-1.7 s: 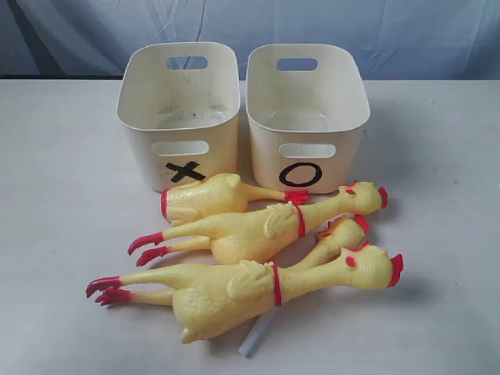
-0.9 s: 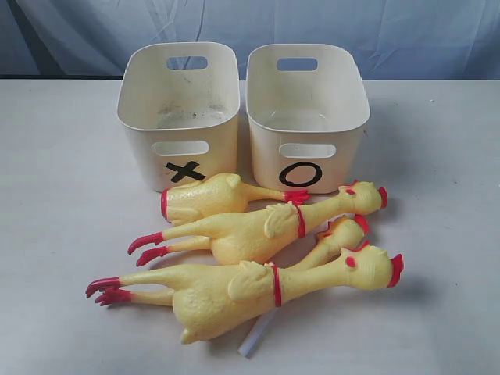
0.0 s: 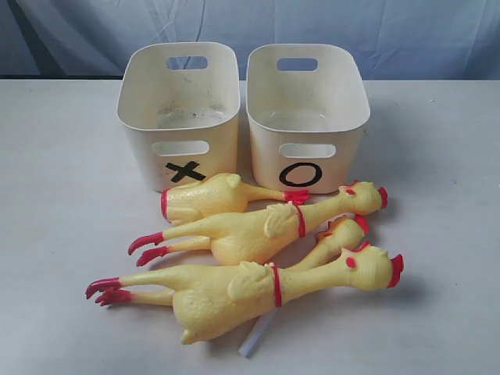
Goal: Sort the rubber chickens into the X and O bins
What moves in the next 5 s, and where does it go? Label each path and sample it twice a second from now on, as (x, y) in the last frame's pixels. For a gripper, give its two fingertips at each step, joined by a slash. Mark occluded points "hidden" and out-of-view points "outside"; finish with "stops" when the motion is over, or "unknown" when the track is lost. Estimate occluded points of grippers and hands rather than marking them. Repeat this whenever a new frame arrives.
whole yellow rubber chicken: (250, 292) (250, 292) (250, 292) (238, 280) (177, 220) (166, 156) (230, 86) (294, 16) (295, 55) (314, 70) (314, 70)
whole yellow rubber chicken: (264, 227) (264, 227) (264, 227) (265, 228) (270, 234) (273, 237) (273, 237) (273, 237) (273, 237) (273, 237) (263, 154)
robot's right gripper: outside outside (173, 242)/(173, 241) (224, 373)/(230, 281) outside/(221, 362) outside outside (288, 12)/(314, 10) (262, 32)/(319, 16) (269, 177)/(293, 120) (257, 286)/(259, 225)

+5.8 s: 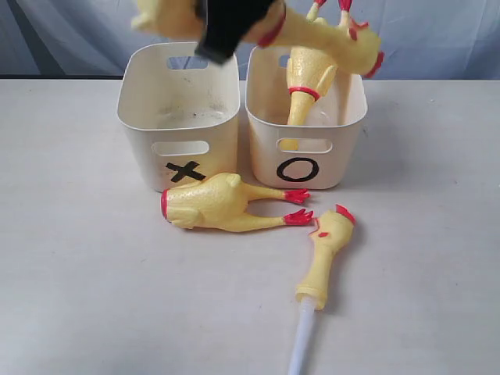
whole yellow rubber chicken: (246, 20) (264, 11) (275, 58) (277, 70) stops
headless rubber chicken body: (225, 203) (225, 203) (225, 203) (225, 203) (225, 203) (222, 200) (199, 205) (173, 60) (157, 36) (180, 95) (187, 109)
rubber chicken head with white tube: (318, 277) (317, 277) (316, 277) (316, 277) (316, 277) (316, 277) (350, 322) (343, 327) (327, 321) stops
robot's right gripper: (209, 52)/(219, 20) outside (266, 55)/(316, 57) (276, 82)/(316, 41) (217, 232)/(233, 184) (210, 235)/(225, 192) (212, 265)/(225, 234) (119, 19)/(156, 0) (145, 34)/(176, 25) (122, 78)/(156, 57) (321, 275)/(338, 217)

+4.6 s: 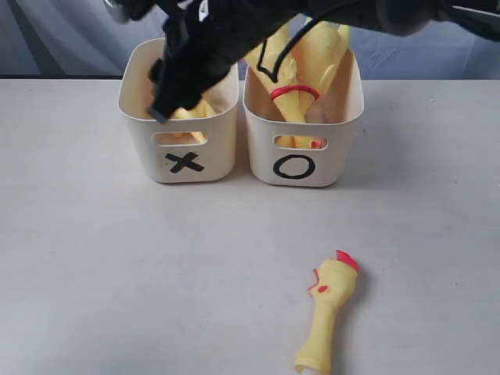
rubber chicken head with white tube: (324, 320) (324, 320) (324, 320) (319, 321) (293, 274) (257, 194) (221, 114) (207, 82) stops
robot's right gripper: (149, 107)/(176, 77) (336, 299)/(355, 239) (263, 340)/(329, 328) (292, 371)/outside (244, 293)/(262, 290) outside (146, 49)/(215, 39) (276, 136)/(281, 129) (393, 91)/(400, 83) outside outside

